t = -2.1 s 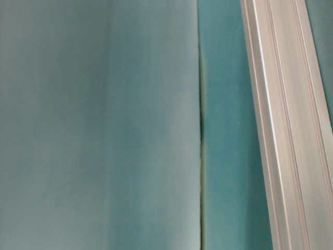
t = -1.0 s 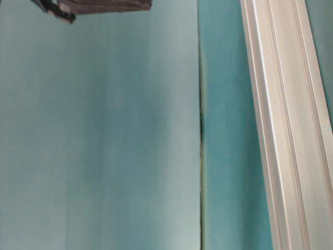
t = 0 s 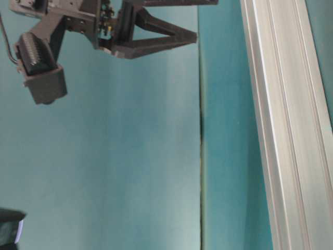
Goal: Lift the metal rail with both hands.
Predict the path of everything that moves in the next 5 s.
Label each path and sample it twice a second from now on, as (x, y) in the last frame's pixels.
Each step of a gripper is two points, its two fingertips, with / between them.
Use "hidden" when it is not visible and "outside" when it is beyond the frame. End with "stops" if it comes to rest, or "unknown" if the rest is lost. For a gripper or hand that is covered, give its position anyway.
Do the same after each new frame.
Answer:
silver metal rail: (295, 129) (295, 129) (295, 129) (295, 129) (284, 128) (242, 126) (104, 131) (4, 140) (0, 140) (6, 138) (91, 128)
right gripper: (217, 0)/(197, 37) (257, 1)/(233, 37) (296, 0)/(269, 33) (305, 1)/(276, 32) (294, 3)/(270, 26) (253, 0)/(231, 23) (133, 0)/(113, 22) (42, 3)/(21, 23) (18, 2)/(0, 21) (20, 0)/(6, 14) (115, 0)/(91, 4)

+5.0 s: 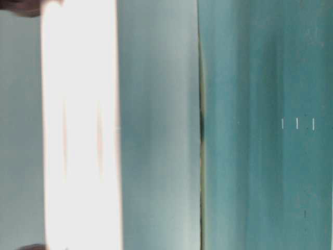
silver metal rail: (82, 129) (174, 124) (235, 124) (261, 127) (277, 127) (289, 127) (293, 128) (295, 128) (295, 125) (296, 121) (296, 118)
left gripper: (112, 249)/(86, 249) (203, 249)/(174, 247) (264, 249)/(233, 248) (291, 249)/(258, 249) (308, 249)/(274, 249) (320, 249)/(285, 249) (323, 249)/(288, 249) (324, 249)/(288, 247) (323, 249)/(284, 242) (322, 247)/(274, 235) (288, 245)/(234, 229)
right gripper: (104, 0)/(81, 4) (205, 0)/(177, 0) (263, 0)/(234, 1) (290, 0)/(258, 2) (305, 0)/(273, 1) (318, 0)/(284, 0) (323, 0)/(289, 1) (326, 0)/(291, 2) (326, 0)/(291, 2) (327, 0)/(290, 4) (291, 3)/(258, 14)

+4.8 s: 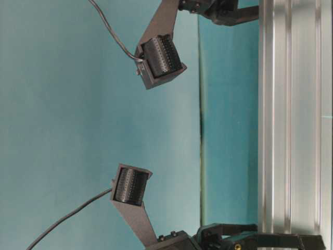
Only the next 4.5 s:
left gripper: (325, 243)/(257, 228) (236, 247)/(202, 229) (159, 249)/(148, 237) (124, 249)/(114, 248) outside outside outside outside outside outside
right gripper: (327, 0)/(286, 9) (243, 8)/(219, 21) (165, 8)/(156, 26) (122, 0)/(121, 20) outside outside outside outside outside outside

